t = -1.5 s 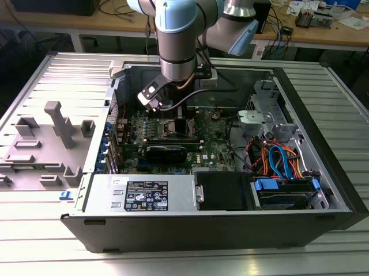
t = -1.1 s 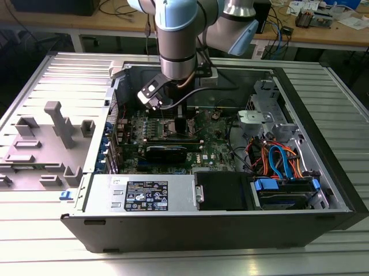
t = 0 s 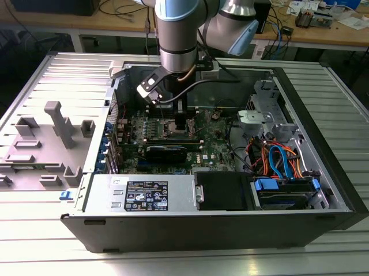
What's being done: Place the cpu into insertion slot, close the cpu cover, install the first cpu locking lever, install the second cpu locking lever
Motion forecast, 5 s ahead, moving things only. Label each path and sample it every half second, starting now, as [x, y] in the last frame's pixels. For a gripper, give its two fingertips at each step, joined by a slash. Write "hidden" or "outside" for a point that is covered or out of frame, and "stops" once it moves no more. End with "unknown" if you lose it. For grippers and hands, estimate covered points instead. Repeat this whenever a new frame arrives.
gripper: [181, 130]/[180, 118] [180, 126]/[180, 121] [180, 124]/[180, 124] [180, 124]/[180, 124] [180, 124]/[180, 124] [180, 124]/[180, 124] [180, 124]/[180, 124] [180, 121]/[180, 120] stops

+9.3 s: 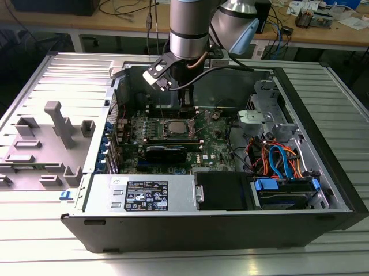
gripper: [183, 116]/[183, 116] [183, 116]/[183, 116] [183, 115]/[183, 115] [183, 115]/[183, 115] [185, 116]/[185, 115] [186, 114]/[186, 114] [191, 114]/[191, 114] [192, 110]/[192, 110] [201, 110]/[201, 110] [209, 110]/[209, 110] [216, 111]/[216, 111]

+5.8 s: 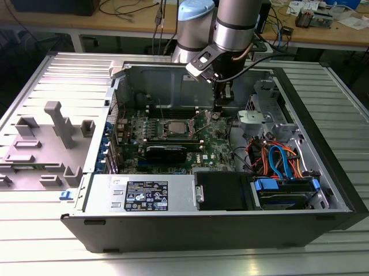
gripper: [217, 111]/[216, 111] [217, 111]/[217, 111] [218, 112]/[218, 112] [217, 115]/[217, 115] [215, 118]/[215, 118] [209, 118]/[209, 118] [206, 118]/[206, 118] [205, 118]/[205, 118] [205, 118]/[205, 118] [204, 118]/[204, 118] [202, 118]/[202, 118]

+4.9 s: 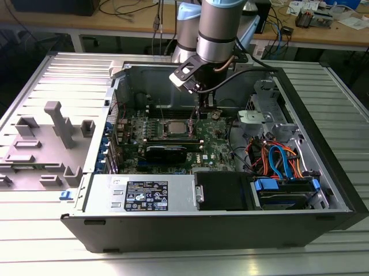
metal CPU socket cover: [194, 120] [193, 119] [192, 119] [192, 119] [190, 120] [187, 122] [184, 124] [181, 126] stops
gripper: [202, 118]/[202, 118] [200, 118]/[200, 118] [199, 118]/[199, 118] [199, 118]/[199, 118] [198, 118]/[198, 118] [197, 118]/[197, 118] [196, 118]/[196, 118] [196, 118]/[196, 118] [196, 118]/[196, 118] [191, 118]/[191, 118] [184, 119]/[184, 118]

